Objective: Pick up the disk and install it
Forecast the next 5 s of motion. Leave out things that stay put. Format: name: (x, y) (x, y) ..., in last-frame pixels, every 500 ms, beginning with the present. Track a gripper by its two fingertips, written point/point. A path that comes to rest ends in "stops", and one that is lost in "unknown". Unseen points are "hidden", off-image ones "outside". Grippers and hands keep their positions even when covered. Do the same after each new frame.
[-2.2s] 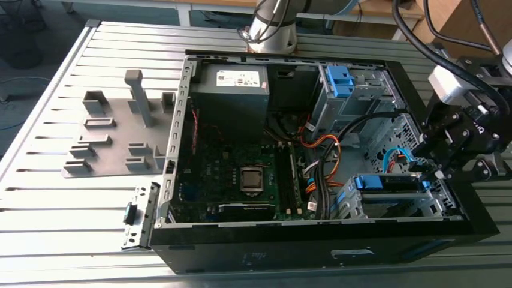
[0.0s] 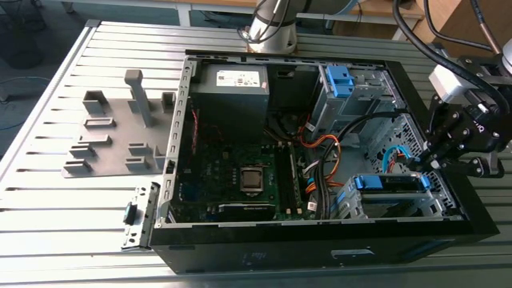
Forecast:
gripper: (423, 165)/(424, 169) (423, 165)/(424, 169) (417, 165)/(418, 169) (413, 166)/(414, 170) (412, 169)/(414, 173) (414, 172)/(415, 176) stops

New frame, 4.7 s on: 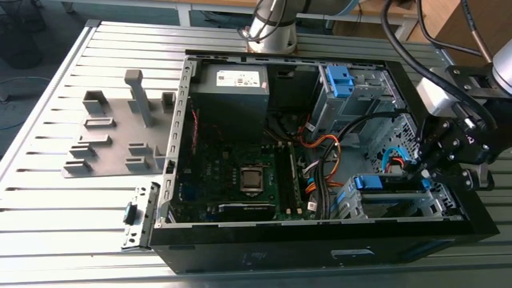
gripper: (414, 173)/(415, 177) (412, 175)/(414, 179) (410, 176)/(412, 180) (409, 177)/(411, 181) (409, 177)/(410, 181) (409, 174)/(413, 182) (417, 167)/(420, 175) (422, 163)/(424, 169) (425, 164)/(426, 164) stops

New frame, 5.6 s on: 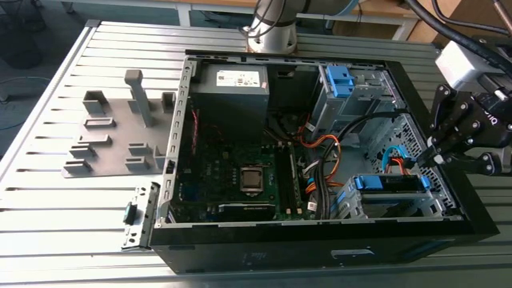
black SATA power connector: (408, 163) (408, 163) (408, 163) (408, 163) (408, 163) (409, 165) (409, 165) (408, 166) (405, 167) (402, 169) (399, 169)
gripper: (426, 163)/(426, 164) (424, 158)/(429, 169) (422, 153)/(431, 173) (416, 153)/(425, 174) (413, 155)/(422, 175) (413, 156)/(421, 174) (415, 162)/(418, 168) (416, 163)/(417, 167) (413, 164)/(415, 168) (409, 167)/(410, 171) (406, 170)/(407, 173)

